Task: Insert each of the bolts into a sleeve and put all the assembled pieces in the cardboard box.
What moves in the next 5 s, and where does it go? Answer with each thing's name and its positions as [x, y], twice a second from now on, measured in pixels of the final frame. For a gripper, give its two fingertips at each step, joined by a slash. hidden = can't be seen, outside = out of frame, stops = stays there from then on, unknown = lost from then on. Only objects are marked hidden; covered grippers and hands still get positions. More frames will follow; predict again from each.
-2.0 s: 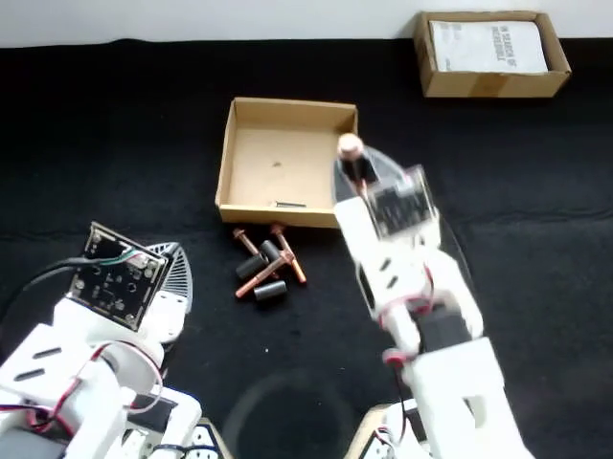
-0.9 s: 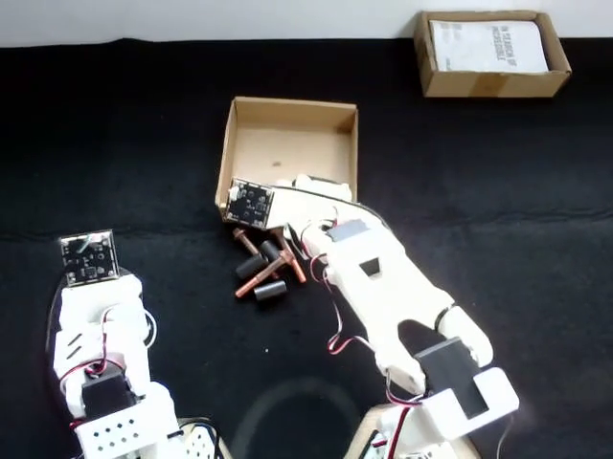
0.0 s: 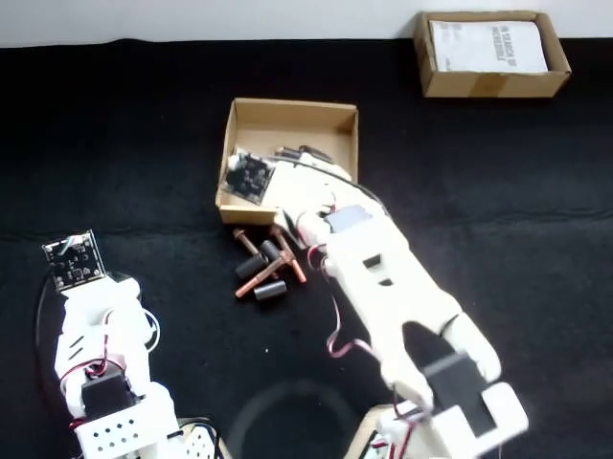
copper bolt: [302, 158] [303, 164] [299, 190] [299, 199] [299, 199] [299, 199] [299, 199] [299, 199] hidden hidden [299, 199]
black sleeve: [293, 155] [294, 161] [290, 190] [290, 196] [290, 196] [290, 196] [290, 196] [290, 196] hidden hidden [290, 196]
copper bolt: [265, 273] [265, 273] hidden [265, 273] [262, 271] hidden hidden [241, 261] stops
black sleeve: [270, 291] hidden hidden hidden hidden hidden hidden hidden hidden hidden [382, 271]
black sleeve: [251, 267] [251, 267] hidden hidden hidden hidden hidden hidden [228, 254] stops
left gripper: [112, 273]/[120, 273] [112, 273]/[120, 273] [112, 273]/[120, 273] [111, 274]/[119, 274] [109, 275]/[117, 275] [109, 275]/[117, 275] [109, 275]/[117, 275] [109, 275]/[117, 275] [109, 275]/[117, 275] [115, 269]/[124, 269] [123, 262]/[132, 262]
right gripper: [290, 178]/[303, 147] [269, 253]/[284, 231] [267, 292]/[271, 266] [268, 296]/[269, 271] [265, 298]/[265, 275] [261, 299]/[261, 278] [261, 300]/[259, 282] [262, 294]/[260, 277] [258, 242]/[262, 225] [312, 252]/[320, 235] [380, 279]/[392, 263]

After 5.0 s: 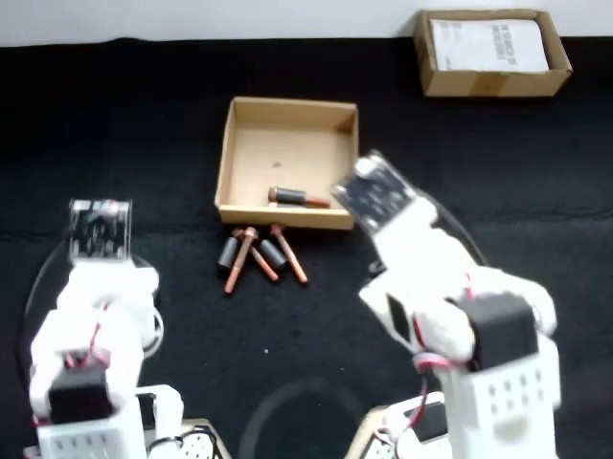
copper bolt: [241, 261] [241, 261] [241, 261] [243, 259] [250, 257] [251, 264] [244, 223] [266, 204] [307, 221] [318, 233] [319, 234]
black sleeve: [382, 271] hidden hidden hidden hidden hidden [395, 252] [371, 260] [331, 273] stops
left gripper: [123, 262]/[132, 262] [184, 258]/[203, 262] [210, 252]/[233, 255] [231, 246]/[256, 251] [244, 244]/[261, 250] [250, 249]/[261, 254] [244, 210]/[257, 215] [262, 190]/[278, 196] [300, 205]/[316, 213] [311, 216]/[327, 224] [312, 215]/[328, 224]
right gripper: [380, 279]/[392, 263] [445, 294]/[464, 286] [448, 304]/[467, 298] [449, 310]/[468, 305] [449, 310]/[468, 305] [447, 305]/[466, 302] [406, 267]/[429, 267] [356, 255]/[379, 252] [316, 273]/[336, 262] stops

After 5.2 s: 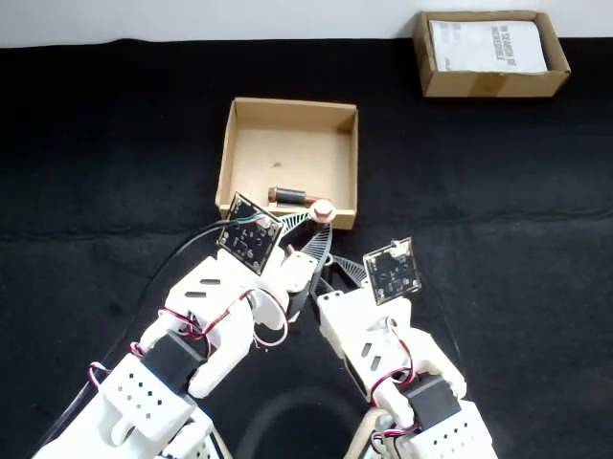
copper bolt: [320, 234] [321, 232] [329, 244] [324, 236] [321, 237] [320, 241] [319, 251] [328, 251] [349, 207] hidden hidden
black sleeve: [329, 270] [328, 269] [328, 268] [326, 267] [325, 267] [324, 267] [321, 267] [329, 250] [348, 206] hidden hidden
left gripper: [312, 215]/[329, 224] [314, 212]/[330, 222] [324, 224]/[342, 233] [317, 216]/[335, 226] [312, 219]/[330, 228] [309, 235]/[328, 244] [300, 249]/[326, 262] [261, 251]/[291, 264] [185, 249]/[201, 251] [149, 268]/[159, 270] [133, 260]/[143, 262]
right gripper: [316, 269]/[335, 257] [315, 268]/[334, 257] [316, 267]/[335, 256] [315, 266]/[334, 255] [314, 266]/[332, 255] [312, 266]/[332, 256] [311, 266]/[331, 255] [317, 248]/[339, 239] [330, 202]/[356, 194] [321, 174]/[335, 159] [311, 189]/[320, 172]

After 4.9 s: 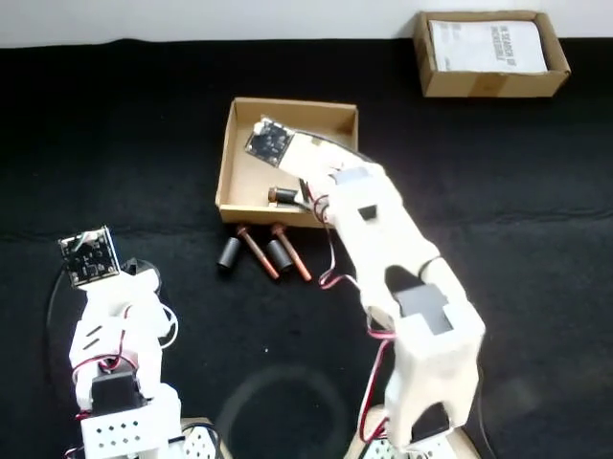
left gripper: [133, 260]/[143, 262] [134, 260]/[144, 262] [136, 261]/[146, 263] [137, 263]/[147, 265] [137, 263]/[147, 265] [137, 263]/[147, 265] [137, 263]/[147, 265] [137, 263]/[147, 265] [138, 265]/[147, 267] [144, 266]/[154, 268] [153, 268]/[161, 270]
right gripper: [312, 187]/[321, 171] [306, 196]/[317, 174] [284, 201]/[302, 186] [279, 260]/[302, 250] [268, 261]/[292, 249] [265, 263]/[287, 249] [261, 265]/[283, 249] [261, 268]/[277, 253] [261, 271]/[275, 257] [287, 259]/[301, 246] [320, 243]/[334, 230]

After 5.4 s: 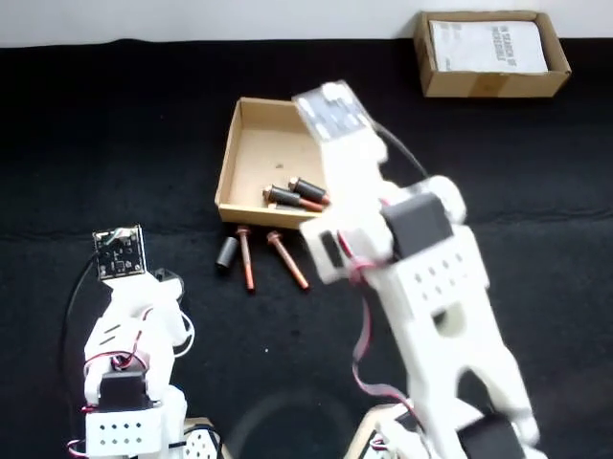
copper bolt: [288, 260] [288, 260] [288, 260] [288, 260] [289, 260] [286, 257] [288, 230] [320, 187] [302, 225] [328, 196] [351, 180]
black sleeve: hidden [417, 268] [463, 275] [472, 280] [478, 282] [479, 282] [463, 271] [413, 237] [379, 251] [372, 244] [357, 247]
left gripper: [159, 270]/[168, 272] [183, 259]/[195, 262] [248, 250]/[272, 258] [250, 247]/[273, 254] [260, 247]/[280, 249] [272, 247]/[288, 242] [281, 216]/[295, 215] [315, 174]/[330, 178] [297, 223]/[313, 230] [322, 184]/[339, 191] [347, 164]/[364, 170]
right gripper: [347, 230]/[360, 217] [418, 277]/[429, 262] [463, 286]/[472, 268] [471, 289]/[481, 272] [476, 292]/[487, 274] [477, 292]/[487, 274] [455, 277]/[473, 266] [397, 235]/[425, 239] [363, 250]/[390, 248] [357, 243]/[383, 240] [343, 249]/[367, 240]

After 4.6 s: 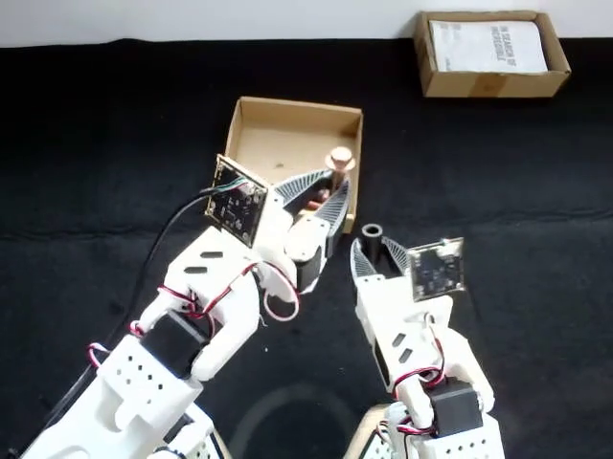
copper bolt: [335, 186] [355, 178] [357, 181] [358, 184] [359, 186] [359, 186] [359, 186] [359, 191] [355, 217] [349, 212] [343, 179]
black sleeve: [372, 242] [353, 248] [355, 247] [357, 246] [360, 245] [363, 244] [360, 245] [359, 246] [359, 246] [352, 221] [343, 179]
left gripper: [329, 172]/[347, 179] [351, 163]/[369, 168] [353, 167]/[370, 172] [354, 171]/[372, 176] [355, 172]/[373, 178] [355, 173]/[373, 178] [355, 173]/[373, 178] [353, 179]/[371, 184] [343, 203]/[368, 207] [283, 217]/[306, 221] [192, 221]/[205, 223]
right gripper: [357, 241]/[383, 238] [340, 251]/[363, 241] [341, 249]/[364, 239] [343, 248]/[364, 238] [346, 248]/[367, 238] [348, 246]/[369, 236] [346, 247]/[368, 237] [345, 248]/[367, 237] [345, 248]/[367, 238] [338, 225]/[362, 214] [328, 185]/[353, 171]

